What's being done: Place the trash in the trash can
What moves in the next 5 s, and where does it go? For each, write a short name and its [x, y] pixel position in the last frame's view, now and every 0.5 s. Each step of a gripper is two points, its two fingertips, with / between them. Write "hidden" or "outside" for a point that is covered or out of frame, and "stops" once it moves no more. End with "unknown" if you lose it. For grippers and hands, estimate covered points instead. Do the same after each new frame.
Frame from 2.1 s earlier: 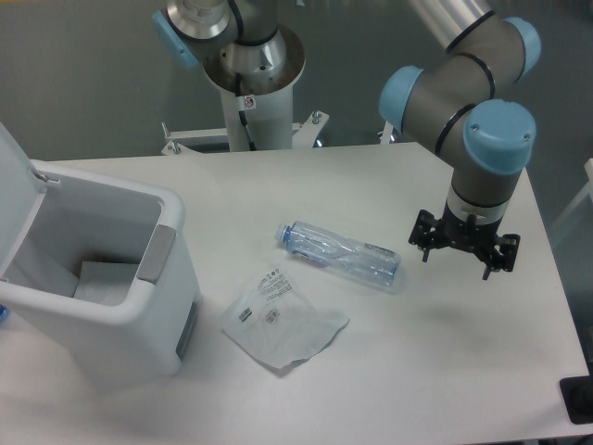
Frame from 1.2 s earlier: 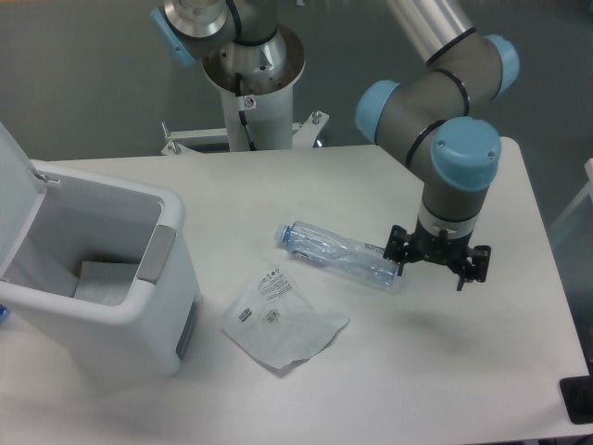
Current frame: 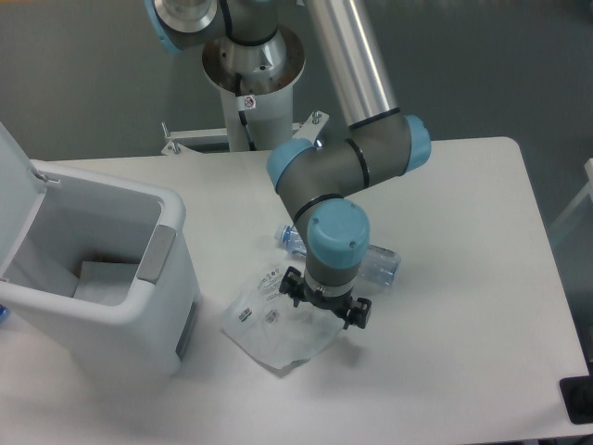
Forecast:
white plastic bag: [282, 321] [282, 322] [281, 326] [280, 330] [292, 334] [300, 334] [259, 304] [170, 272] [76, 253] [87, 265] [102, 275]
gripper: [347, 323]/[301, 303] [318, 333]/[275, 310] [303, 331]/[271, 313] [288, 324]/[288, 324] [298, 331]/[298, 331] [317, 328]/[317, 328] [279, 308]/[279, 308] [174, 275]/[174, 275] [70, 249]/[70, 249] [110, 251]/[46, 214] [208, 258]/[137, 229]

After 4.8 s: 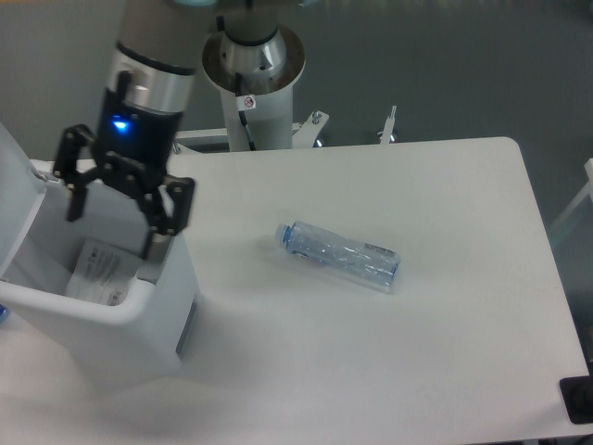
gripper: [135, 255]/[69, 220] [312, 253]/[237, 234] [430, 265]/[362, 257] [447, 252]/[392, 255] [442, 253]/[404, 277] [411, 247]/[384, 281] [400, 249]/[378, 286] [394, 249]/[373, 285] [387, 252]/[365, 287] [390, 249]/[369, 285] [394, 253]/[372, 288]

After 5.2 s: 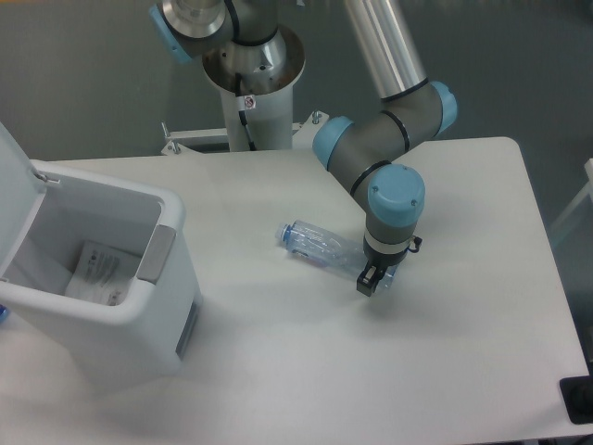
clear plastic bottle: [339, 254] [338, 258] [341, 271] [342, 300] [310, 312] [277, 289] [216, 270] [140, 255] [75, 254] [57, 260] [61, 267]
gripper: [390, 256]/[371, 287] [394, 268]/[377, 295] [392, 277]/[379, 299] [404, 321]/[388, 341] [363, 345]/[336, 360] [324, 321]/[285, 323] [244, 289]/[193, 283] [159, 278]/[105, 268] [92, 287]/[38, 275] [63, 296]/[11, 285] [79, 298]/[11, 284]

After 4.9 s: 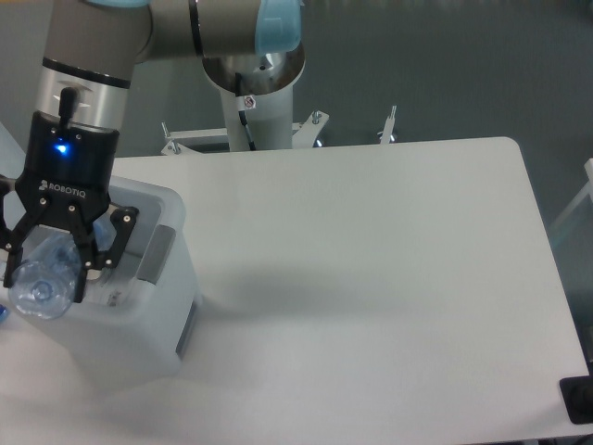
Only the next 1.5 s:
clear plastic bottle: [57, 265] [85, 280] [74, 278] [74, 278]
gripper: [73, 301]/[9, 288] [101, 278]/[12, 261] [225, 279]/[139, 277] [418, 252]/[357, 270]

